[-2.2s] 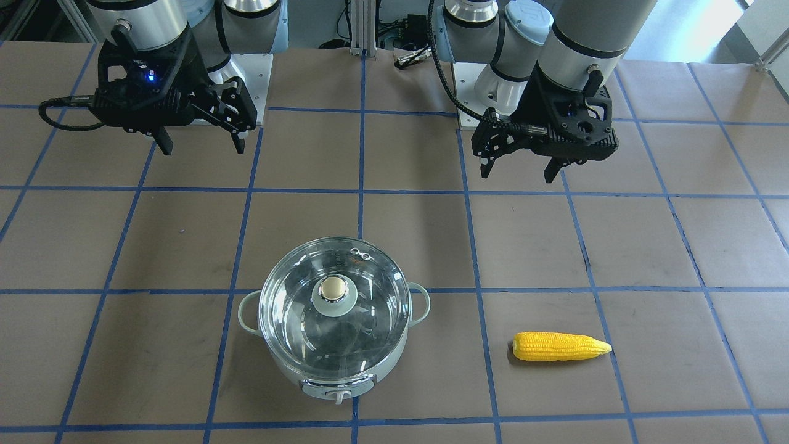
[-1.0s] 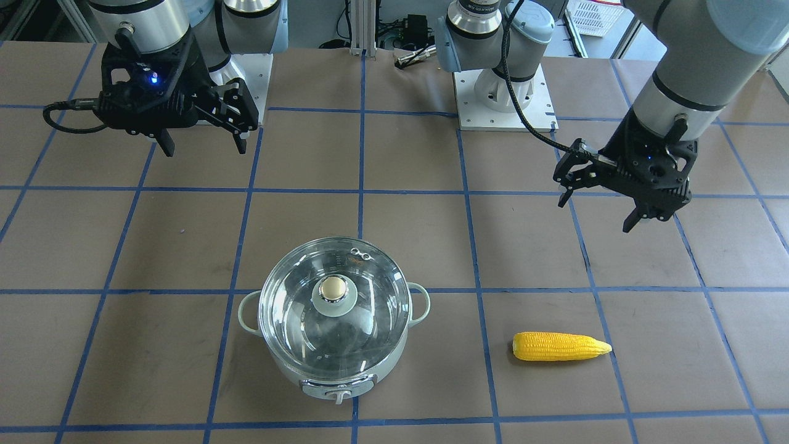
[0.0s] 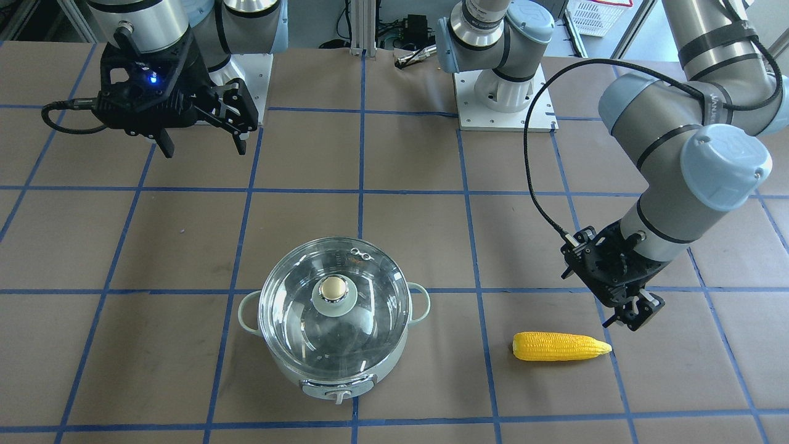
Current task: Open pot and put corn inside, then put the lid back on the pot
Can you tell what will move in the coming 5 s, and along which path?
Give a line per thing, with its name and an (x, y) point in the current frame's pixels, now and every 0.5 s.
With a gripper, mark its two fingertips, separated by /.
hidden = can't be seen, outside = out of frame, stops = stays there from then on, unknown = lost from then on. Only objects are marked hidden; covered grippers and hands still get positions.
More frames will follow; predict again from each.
glass pot lid: (334, 307) (334, 307) (334, 307) (334, 307) (334, 307) (334, 307) (334, 307) (335, 307) (333, 302) (294, 272) (221, 222)
yellow corn cob: (560, 347) (560, 347) (560, 347) (560, 347) (561, 346) (574, 345) (588, 343) (599, 333) (600, 323) (549, 312) (456, 293)
robot's left gripper: (605, 321)/(567, 277) (600, 347)/(569, 303) (592, 363)/(566, 318) (586, 371)/(562, 326) (579, 371)/(557, 327) (574, 364)/(560, 336) (599, 358)/(588, 337) (621, 342)/(610, 323) (624, 335)/(612, 317) (581, 327)/(571, 308) (454, 295)/(448, 278)
robot's right gripper: (242, 155)/(175, 157) (242, 186)/(174, 188) (280, 259)/(213, 259) (342, 303)/(283, 299) (357, 314)/(301, 310) (358, 308)/(307, 303) (355, 304)/(310, 300) (349, 309)/(319, 306) (347, 308)/(319, 305) (319, 267)/(287, 265) (203, 190)/(167, 189)

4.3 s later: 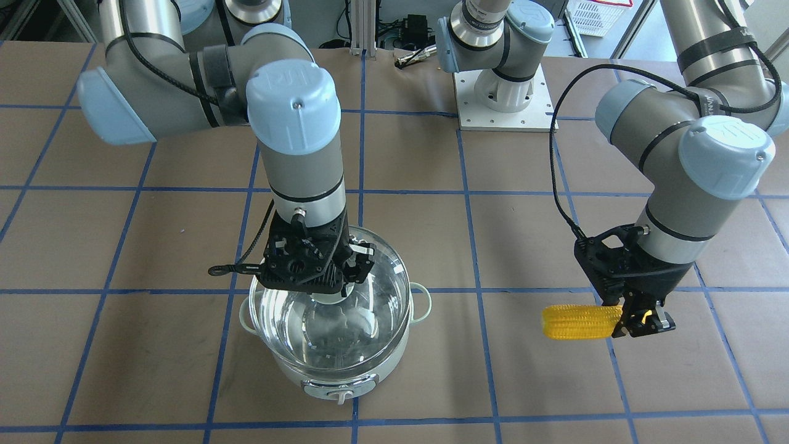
glass pot lid: (330, 297) (257, 247) (184, 197) (153, 174) (154, 172) (154, 171) (155, 174) (169, 184) (231, 223) (294, 262) (339, 291)
yellow corn cob: (594, 321) (502, 302) (410, 284) (363, 281) (350, 290) (343, 295) (339, 307) (335, 318) stops
robot's left gripper: (615, 334)/(603, 315) (511, 310)/(503, 292) (413, 287)/(407, 270) (364, 297)/(359, 281) (355, 307)/(351, 291) (355, 307)/(350, 290) (361, 303)/(347, 261) (413, 267)/(388, 224) (489, 262)/(443, 224) (552, 230)/(493, 211) (565, 196)/(507, 189)
robot's right gripper: (342, 295)/(312, 292) (261, 223)/(227, 221) (163, 171)/(127, 171) (160, 164)/(124, 164) (161, 163)/(125, 163) (161, 163)/(125, 163) (161, 162)/(125, 162) (166, 172)/(130, 172) (248, 232)/(214, 232) (332, 269)/(301, 269) (353, 290)/(324, 290)

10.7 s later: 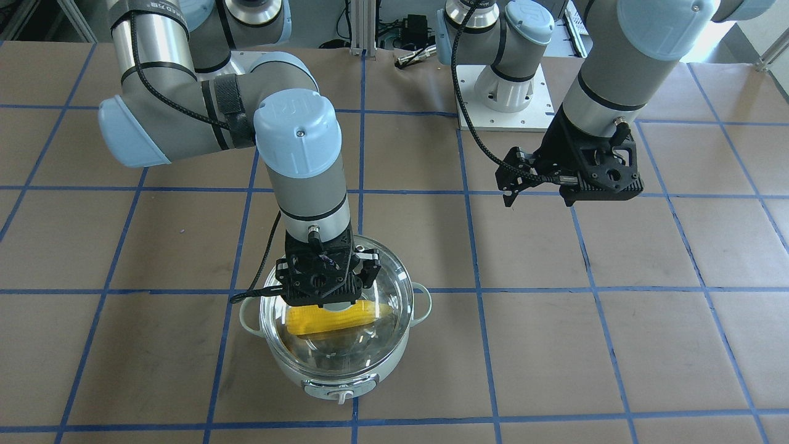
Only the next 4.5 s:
robot's right gripper: (350, 303)/(322, 306) (349, 304)/(322, 307) (349, 305)/(322, 308) (350, 308)/(323, 311) (349, 307)/(323, 310) (350, 307)/(322, 310) (350, 296)/(291, 302) (264, 244)/(199, 247) (218, 174)/(152, 175) (217, 154)/(152, 155)

